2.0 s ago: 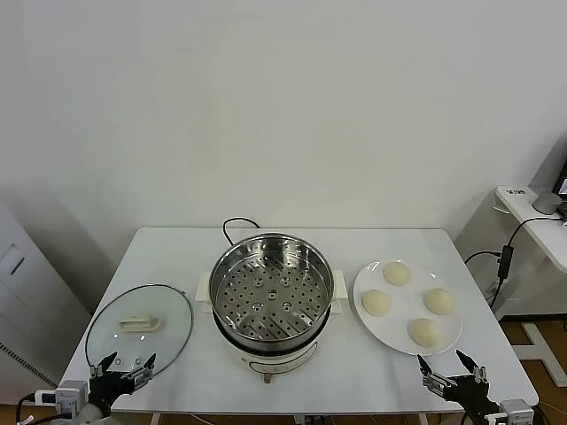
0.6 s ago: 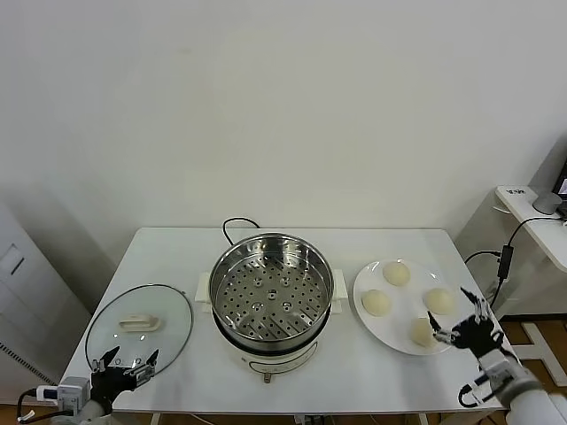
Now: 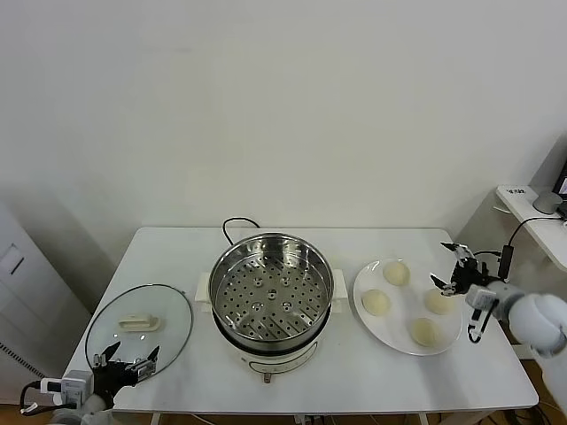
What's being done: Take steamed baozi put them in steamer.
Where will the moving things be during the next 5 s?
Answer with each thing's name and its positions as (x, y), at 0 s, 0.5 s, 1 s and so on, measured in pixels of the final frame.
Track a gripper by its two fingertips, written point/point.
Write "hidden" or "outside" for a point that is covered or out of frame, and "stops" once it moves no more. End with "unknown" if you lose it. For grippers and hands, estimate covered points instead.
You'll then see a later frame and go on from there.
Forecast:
white baozi: (397, 273) (397, 273) (397, 273) (397, 273) (396, 273) (392, 252) (353, 210) (291, 221) (273, 245) (272, 261) (272, 266)
robot's right gripper: (441, 244)/(432, 274) (417, 249)/(419, 279) (402, 253)/(409, 281) (397, 261)/(405, 284) (395, 267)/(401, 284) (390, 240)/(397, 256) (332, 200)/(346, 215) (274, 225)/(293, 233) (265, 250)/(285, 253) (265, 265)/(284, 266) (262, 267)/(289, 269)

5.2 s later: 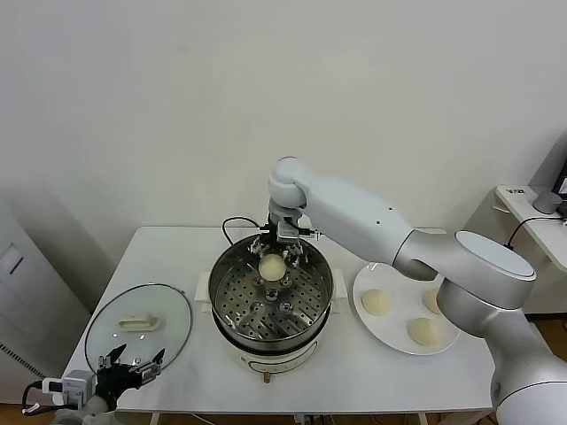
white baozi: (376, 302) (376, 302) (376, 302) (376, 302) (376, 302) (375, 302) (375, 300) (353, 274) (330, 249) (294, 252) (254, 274)
robot's right gripper: (260, 262)/(292, 265) (296, 232)/(329, 242) (357, 232)/(381, 257) (373, 259)/(389, 286) (375, 279)/(389, 306) (373, 292)/(383, 315) (375, 294)/(382, 310) (380, 256)/(388, 274) (338, 232)/(344, 251) (285, 244)/(286, 263) (255, 270)/(255, 290)

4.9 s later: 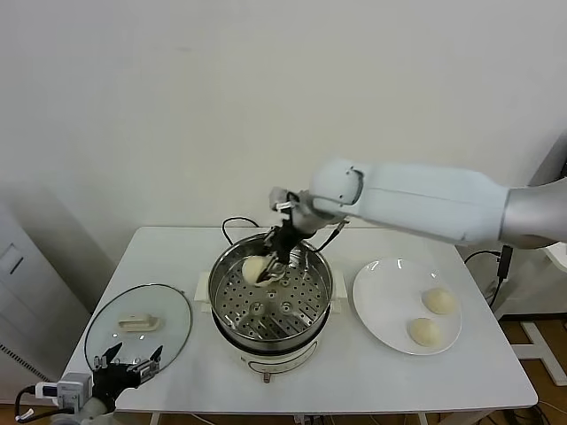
white baozi: (257, 271) (241, 287) stops
white baozi: (425, 332) (425, 332) (425, 332) (425, 332) (425, 332) (425, 332) (425, 332) (425, 332) (425, 332) (424, 331) (396, 284)
robot's right gripper: (259, 266)/(260, 286) (247, 280)/(247, 299) (246, 274)/(245, 303) (281, 245)/(284, 278) (369, 247)/(381, 279) (410, 271)/(427, 302) (418, 296)/(436, 326) (417, 309)/(437, 339) (418, 320)/(433, 344) (422, 323)/(432, 339) (403, 266)/(413, 281)

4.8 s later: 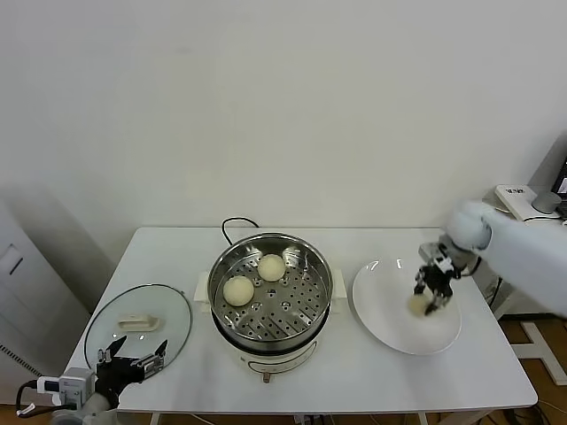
white baozi: (420, 305) (360, 254) (300, 253) (274, 298) (270, 321) (266, 323) stops
robot's right gripper: (417, 294)/(426, 309) (360, 233)/(371, 247) (286, 255)/(303, 266) (266, 302)/(286, 305) (263, 324)/(282, 322) (255, 319)/(292, 315) (291, 247)/(326, 260) (383, 232)/(408, 257) (422, 259)/(442, 286) (430, 281)/(448, 308) (431, 290)/(445, 312)

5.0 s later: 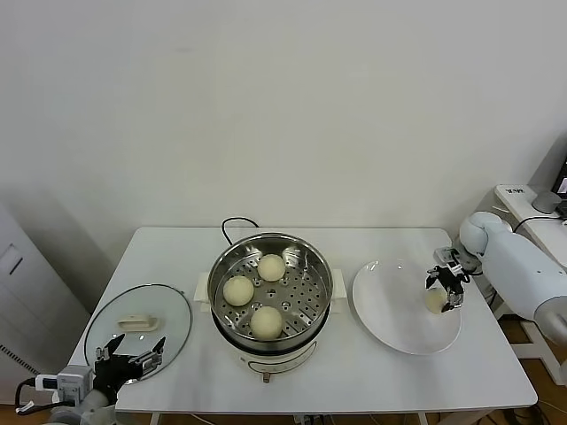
white baozi: (438, 300) (415, 282) (393, 264) (370, 246) (333, 257) (306, 270) (300, 283) (300, 289) stops
robot's left gripper: (123, 338)/(162, 340) (122, 337)/(161, 339) (122, 337)/(161, 339) (124, 336)/(164, 339) (124, 335)/(164, 338) (124, 334)/(164, 336) (123, 334)/(163, 336) (123, 334)/(163, 336) (124, 331)/(163, 333) (121, 324)/(161, 325) (115, 317)/(155, 318)
robot's right gripper: (431, 290)/(445, 312) (436, 290)/(445, 304) (416, 254)/(423, 269) (367, 241)/(373, 256) (325, 246)/(329, 261) (306, 265)/(310, 280) (301, 277)/(306, 293) (300, 277)/(308, 302) (301, 244)/(308, 275) (328, 193)/(319, 221) (376, 170)/(351, 188)

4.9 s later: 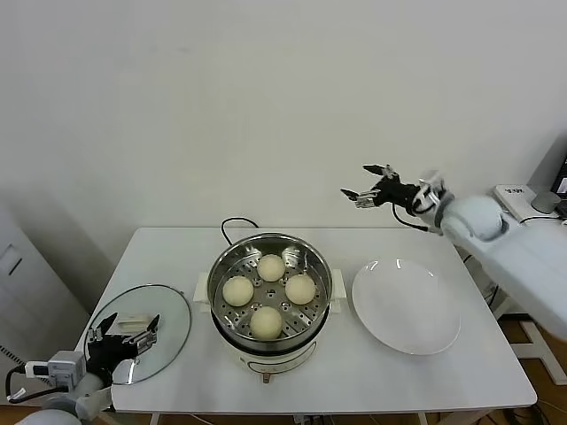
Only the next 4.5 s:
glass lid with cream handle: (139, 333) (139, 333) (139, 333) (139, 333) (139, 333) (139, 333) (141, 315) (143, 293) (146, 270) (176, 267)
robot's left gripper: (117, 318)/(156, 319) (102, 315)/(143, 323) (95, 313)/(127, 332) (110, 317)/(127, 339) (121, 307)/(130, 328) (128, 296)/(136, 316) (130, 295)/(134, 304) (118, 270)/(119, 271) (132, 243)/(133, 245) (173, 236)/(174, 238)
robot's right gripper: (369, 169)/(346, 190) (399, 201)/(370, 210) (429, 251)/(397, 253) (437, 268)/(406, 269) (438, 277)/(407, 278) (442, 280)/(410, 281) (441, 280)/(410, 280) (442, 277)/(410, 278) stops

